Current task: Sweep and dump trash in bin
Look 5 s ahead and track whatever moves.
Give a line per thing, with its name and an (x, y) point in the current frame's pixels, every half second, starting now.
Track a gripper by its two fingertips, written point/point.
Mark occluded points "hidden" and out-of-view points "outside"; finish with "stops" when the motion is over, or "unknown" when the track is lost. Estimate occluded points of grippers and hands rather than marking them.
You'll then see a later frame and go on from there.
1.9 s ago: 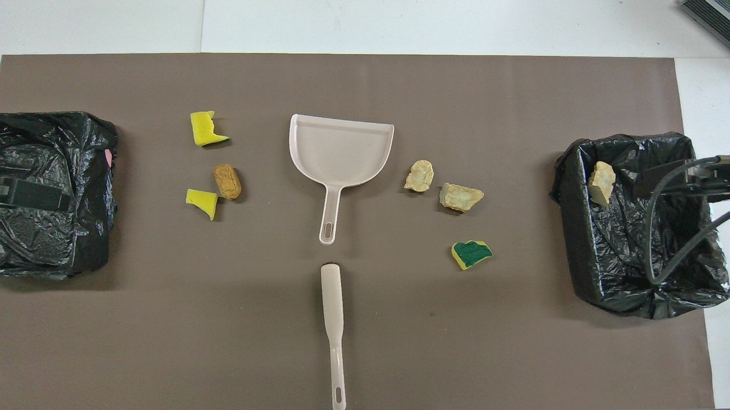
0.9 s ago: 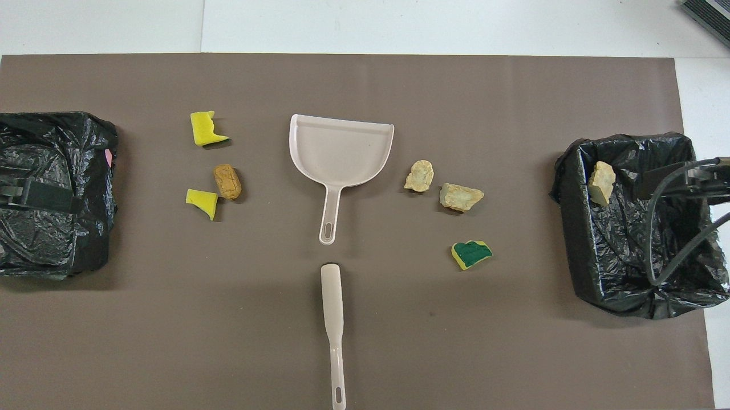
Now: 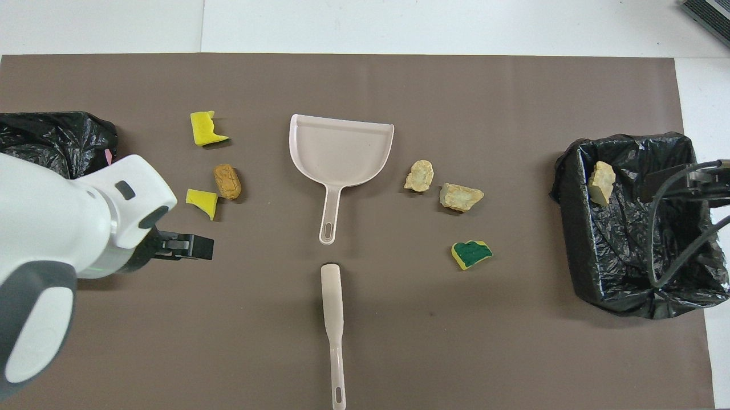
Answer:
beige hand brush: (334, 336) (334, 336) (334, 336) (334, 336) (335, 336) (336, 338) (334, 339) (281, 321) (183, 258) (127, 148) (133, 134)
robot's left gripper: (199, 248)/(140, 245) (287, 302)/(231, 301) (342, 339)/(293, 341) (359, 351)/(315, 353) (361, 356)/(319, 356) (345, 359)/(333, 359) (321, 360)/(308, 359) (229, 333)/(215, 330) (132, 239)/(117, 236) (125, 170)/(112, 165) (123, 159)/(110, 153)
robot's right gripper: (710, 199)/(645, 194) (709, 201)/(645, 196) (709, 203)/(645, 199) (709, 206)/(645, 201) (707, 210)/(643, 206) (705, 210)/(641, 206) (650, 188)/(588, 189) (525, 182)/(470, 177) (426, 199)/(377, 186) (363, 203)/(319, 197) (344, 212)/(309, 210)

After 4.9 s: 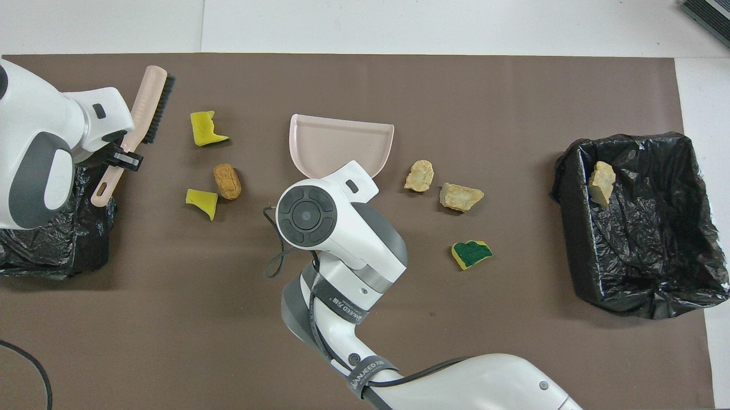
beige hand brush: (133, 134) (133, 132) (136, 131) (143, 141) (157, 174) (172, 201) (147, 205) (186, 226) (248, 244) (303, 266) (306, 260)
beige dustpan: (340, 163) (340, 163) (341, 162) (353, 155) (374, 150) (381, 180) (380, 208) (380, 219) (381, 221) (373, 222) (365, 223)
yellow L-shaped sponge piece: (206, 130) (206, 130) (206, 130) (206, 131) (212, 138) (227, 146) (230, 139) stops
small yellow sponge wedge: (203, 203) (203, 203) (203, 203) (203, 203) (203, 203) (210, 207) (217, 212) (228, 215) (279, 226) hidden (348, 249)
brown oval nugget: (227, 181) (227, 181) (227, 181) (227, 181) (227, 181) (227, 181) (227, 181) (229, 181) (274, 190) (320, 196) (333, 202)
robot's left gripper: (122, 159)/(109, 154) (126, 159)/(114, 153) (121, 149)/(109, 142) (137, 157)/(125, 151) (150, 197)/(139, 193) (181, 230)/(168, 226) (138, 222)/(125, 223) (194, 247)/(182, 247) (252, 262)/(240, 262) (320, 294)/(308, 294) (321, 283)/(308, 284)
robot's right gripper: (345, 212)/(307, 210) (345, 214)/(314, 212) (338, 213)/(324, 212) (370, 203)/(354, 206) (429, 186)/(416, 197) (440, 198)/(435, 213) (433, 207)/(432, 221) (433, 210)/(433, 224) (433, 211)/(433, 226) (427, 213)/(428, 228) (419, 211)/(420, 225)

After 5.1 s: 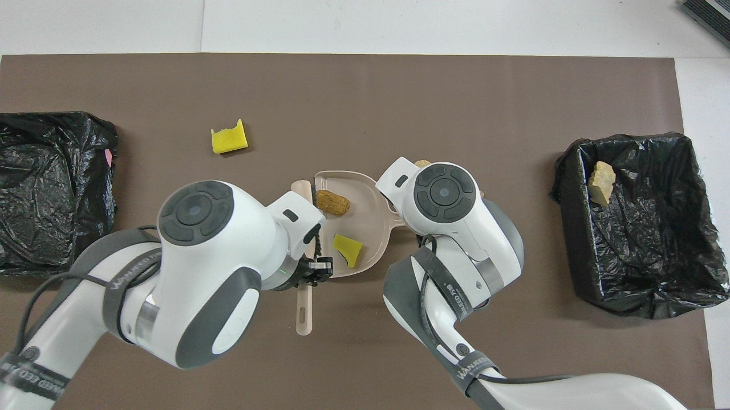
beige hand brush: (303, 257) (216, 208) (175, 154) (197, 169) (243, 205) (268, 244) (272, 252) (235, 232) (234, 231) (264, 246) (275, 249)
beige dustpan: (364, 223) (364, 223) (364, 223) (363, 223) (361, 223) (352, 218) (350, 216) (350, 213) (352, 207) (352, 199) (351, 195)
yellow L-shaped sponge piece: (229, 138) (229, 138) (229, 138) (241, 145) (284, 172) (309, 206) (316, 213) (304, 208) (297, 198) (300, 189) (318, 197)
small yellow sponge wedge: (348, 249) (342, 248) (342, 248) (342, 248) (339, 248) (332, 244) (333, 244) (333, 241) (334, 235) (334, 228) (336, 224)
brown oval nugget: (332, 203) (332, 199) (331, 202) (330, 202) (329, 202) (335, 209) (343, 212) (343, 210) (346, 204) (348, 197) (348, 194)
robot's left gripper: (315, 279)/(301, 281) (224, 235)/(210, 235) (172, 178)/(159, 174) (192, 192)/(181, 187) (235, 226)/(225, 220) (257, 267)/(247, 260) (273, 275)/(260, 273) (227, 253)/(213, 252) (234, 251)/(221, 249) (268, 270)/(256, 268) (278, 273)/(265, 270)
robot's right gripper: (419, 210)/(420, 225) (419, 210)/(420, 224) (419, 210)/(420, 224) (419, 210)/(420, 224) (416, 211)/(417, 225) (406, 204)/(407, 218) (405, 203)/(406, 217) (405, 203)/(406, 217) (408, 197)/(408, 211) (412, 192)/(412, 206) (412, 189)/(411, 203)

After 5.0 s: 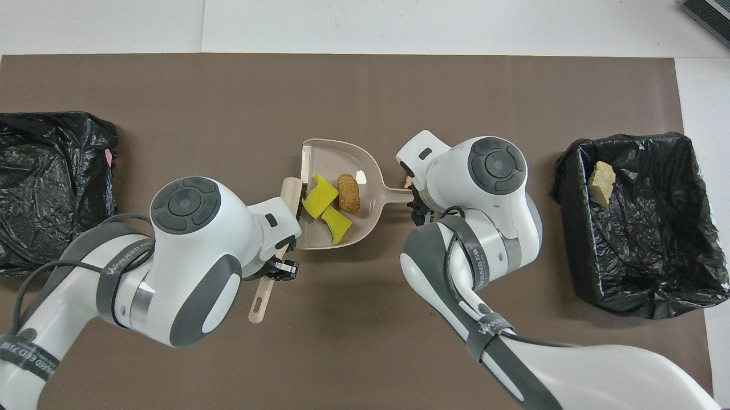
beige hand brush: (276, 249) (241, 231) (226, 247) (246, 270) (295, 294) (329, 309) (334, 311) (332, 312) (340, 317) stops
beige dustpan: (351, 195) (352, 195) (393, 180) (481, 161) (591, 166) (679, 197) (699, 223) (726, 226) (721, 218) (692, 207) (692, 210)
yellow L-shaped sponge piece: (318, 197) (317, 192) (354, 177) (441, 156) (547, 161) (635, 187) (623, 210) (621, 217) stops
small yellow sponge wedge: (336, 224) (338, 224) (374, 210) (463, 193) (573, 198) (667, 225) (672, 250) (710, 252) (702, 242) (666, 236) (655, 243)
brown oval nugget: (348, 194) (348, 192) (385, 178) (473, 158) (582, 161) (675, 187) (653, 210) (643, 200) stops
robot's left gripper: (277, 273)/(265, 270) (247, 260)/(233, 258) (224, 276)/(209, 274) (242, 293)/(227, 291) (303, 319)/(289, 319) (343, 330)/(331, 331) (342, 331)/(330, 332) (340, 332)/(328, 333) (355, 329)/(312, 332) (337, 286)/(292, 295) (261, 243)/(213, 252)
robot's right gripper: (412, 189)/(411, 203) (412, 186)/(412, 200) (445, 170)/(445, 184) (542, 148)/(543, 163) (662, 145)/(665, 161) outside outside outside outside outside outside

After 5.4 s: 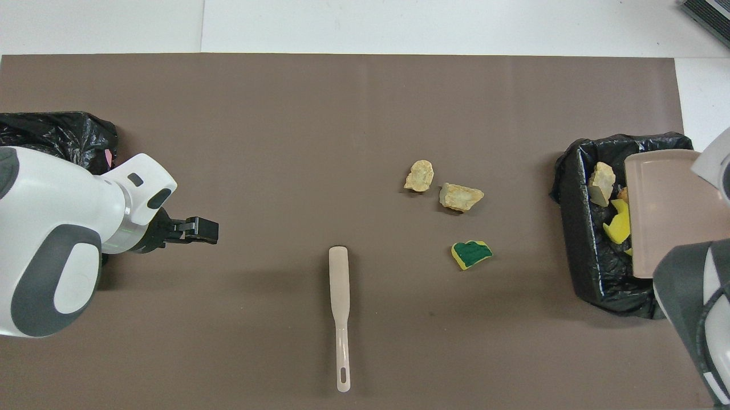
beige dustpan: (691, 213) (619, 203) (540, 169) (458, 163) (406, 151) (360, 136) (351, 133) stops
robot's left gripper: (212, 236)/(164, 240) (143, 234)/(92, 233) (89, 235)/(26, 233) (78, 238)/(12, 236) (76, 238)/(10, 236) (80, 205)/(14, 205) (84, 150)/(19, 151) (147, 110)/(88, 114) (240, 94)/(189, 106) (336, 134)/(291, 143) (360, 176)/(318, 178)
robot's right gripper: outside (704, 203)/(703, 221) (617, 206)/(605, 220) (494, 220)/(478, 226) (378, 218)/(364, 219) (358, 180)/(342, 181) (372, 177)/(327, 177) (406, 198)/(357, 196) (470, 228)/(419, 229) (486, 237)/(434, 241) (486, 239)/(435, 242)

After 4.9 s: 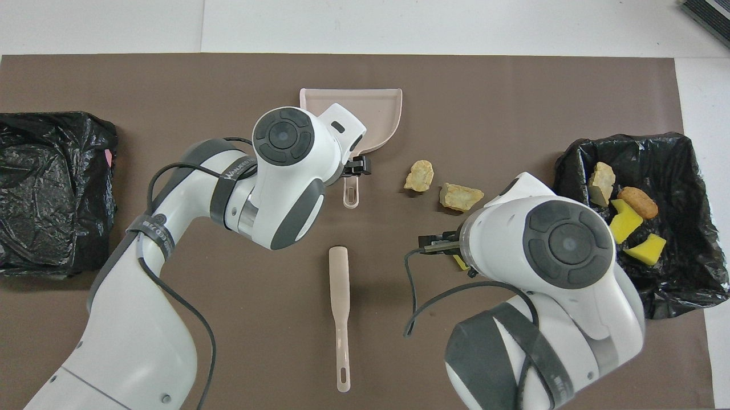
beige hand brush: (341, 318) (341, 318) (341, 318) (341, 318) (341, 318) (341, 318) (341, 318) (341, 318) (341, 318) (365, 306) (391, 293)
beige dustpan: (351, 133) (351, 133) (348, 128) (339, 120) (280, 109) (189, 128) (183, 185) (186, 191) (189, 194) (196, 193) (202, 192)
robot's left gripper: (356, 169)/(313, 173) (367, 180)/(327, 181) (360, 176)/(334, 176) (336, 163)/(322, 160) (246, 151)/(231, 143) (133, 168)/(121, 155) (121, 218)/(113, 205) (124, 229)/(116, 215) (128, 228)/(121, 215) (137, 228)/(129, 215) (143, 227)/(135, 213)
robot's right gripper: (486, 238)/(435, 242) (486, 239)/(435, 242) (487, 238)/(435, 242) (489, 237)/(438, 242) (455, 258)/(406, 265) (398, 298)/(350, 301) (353, 342)/(309, 343) (360, 340)/(326, 339) (355, 337)/(328, 336) (360, 332)/(348, 331) (443, 297)/(429, 297)

